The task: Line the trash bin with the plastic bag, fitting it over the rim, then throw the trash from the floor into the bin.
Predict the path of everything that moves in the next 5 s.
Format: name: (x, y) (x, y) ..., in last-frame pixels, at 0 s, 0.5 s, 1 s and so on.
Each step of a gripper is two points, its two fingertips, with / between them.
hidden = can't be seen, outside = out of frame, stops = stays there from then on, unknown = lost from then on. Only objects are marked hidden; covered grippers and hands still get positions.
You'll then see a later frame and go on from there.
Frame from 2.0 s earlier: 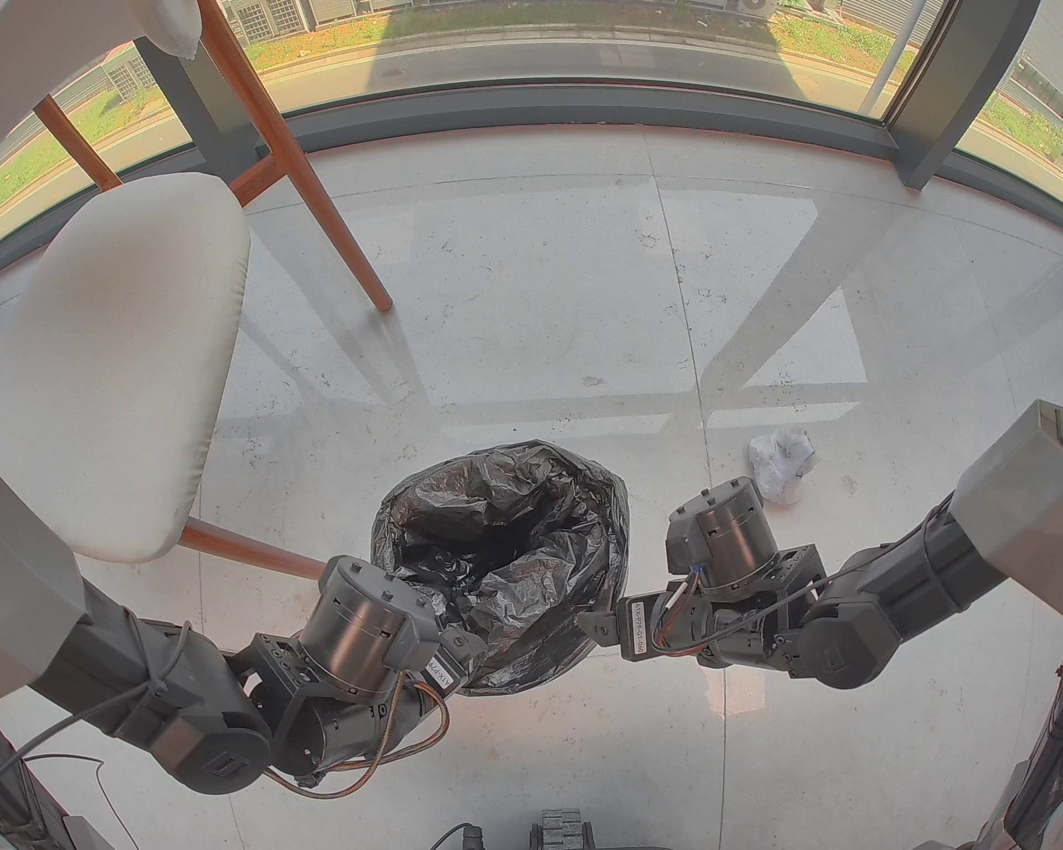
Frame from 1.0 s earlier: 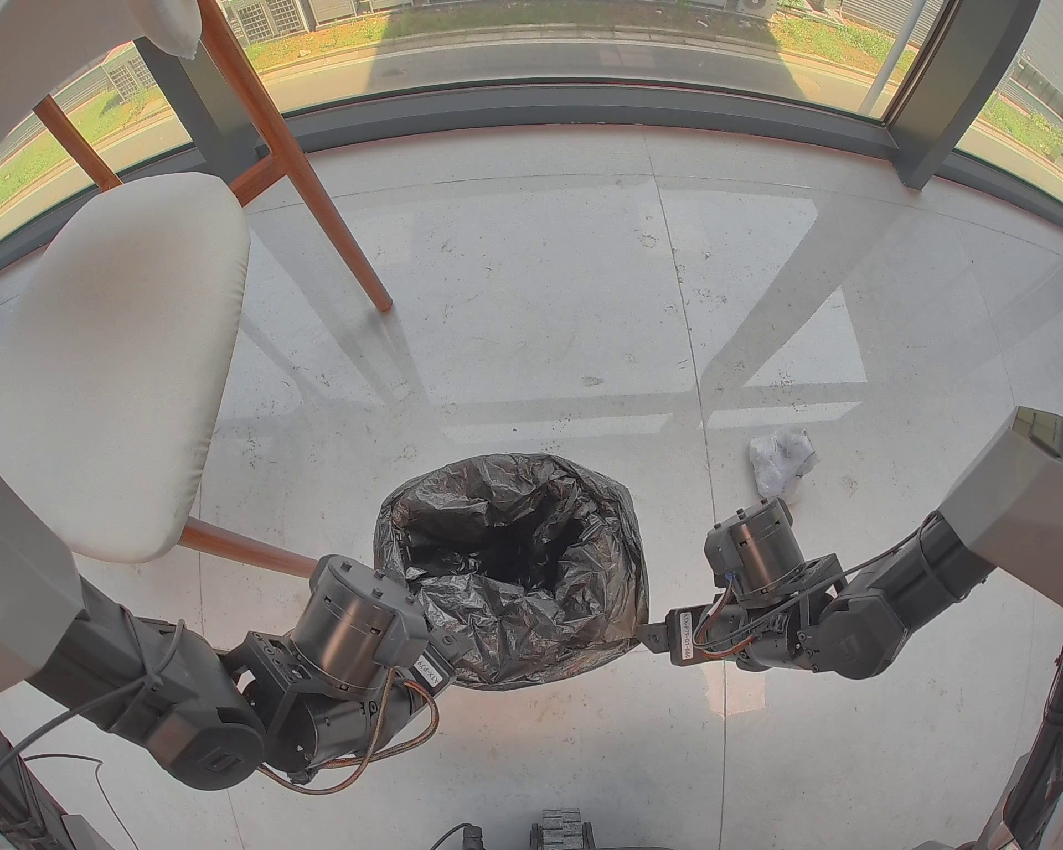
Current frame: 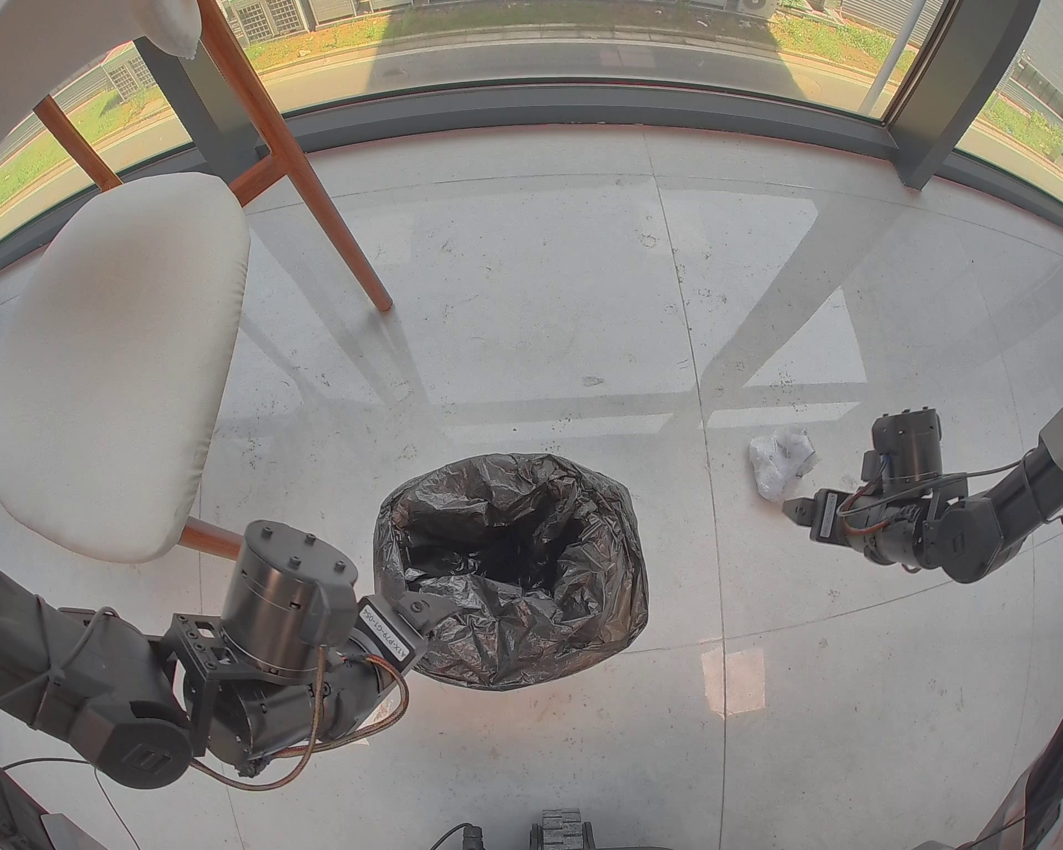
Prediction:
crumpled white trash: (781, 465) (781, 465) (781, 465) (781, 465) (780, 460) (779, 453) (741, 448) (654, 476) (533, 525) (501, 530) (493, 568)
robot's left gripper: (382, 685)/(447, 611) (370, 663)/(433, 589) (364, 669)/(425, 597) (365, 668)/(427, 596) (365, 668)/(427, 597) (362, 670)/(426, 601) (353, 662)/(415, 593) (315, 622)/(377, 561) (290, 625)/(347, 567) (275, 618)/(328, 555) (253, 606)/(301, 540)
robot's right gripper: (787, 512)/(854, 525) (818, 440)/(880, 454) (791, 408)/(849, 422) (779, 430)/(834, 443) (782, 440)/(817, 448) (798, 429)/(802, 430) (781, 385)/(786, 387) (676, 445)/(682, 445) (556, 482)/(563, 481) (503, 462)/(538, 457) (495, 472)/(593, 460)

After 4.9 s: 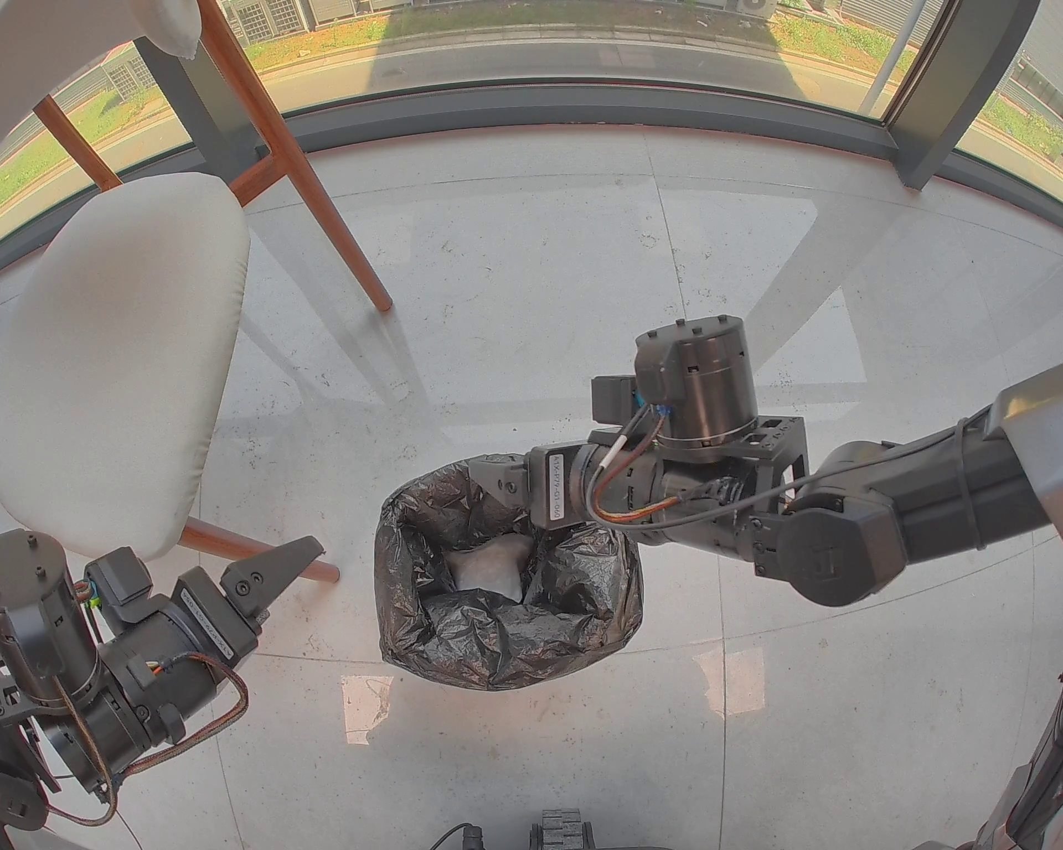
robot's left gripper: (262, 612)/(312, 547) (178, 536)/(219, 469) (78, 519)/(130, 491) outside outside outside/(24, 716) (57, 752)/(133, 790) (65, 746)/(144, 794) (37, 738)/(103, 756) (64, 742)/(141, 786) (33, 710)/(100, 734)
robot's right gripper: (477, 469)/(574, 456) (643, 429)/(736, 435) (888, 378)/(948, 409) (1004, 510)/(1046, 522) (1015, 623)/(1058, 609) (1009, 692)/(1056, 663) (987, 723)/(1042, 675) (989, 718)/(1046, 678) (997, 717)/(1055, 673) stops

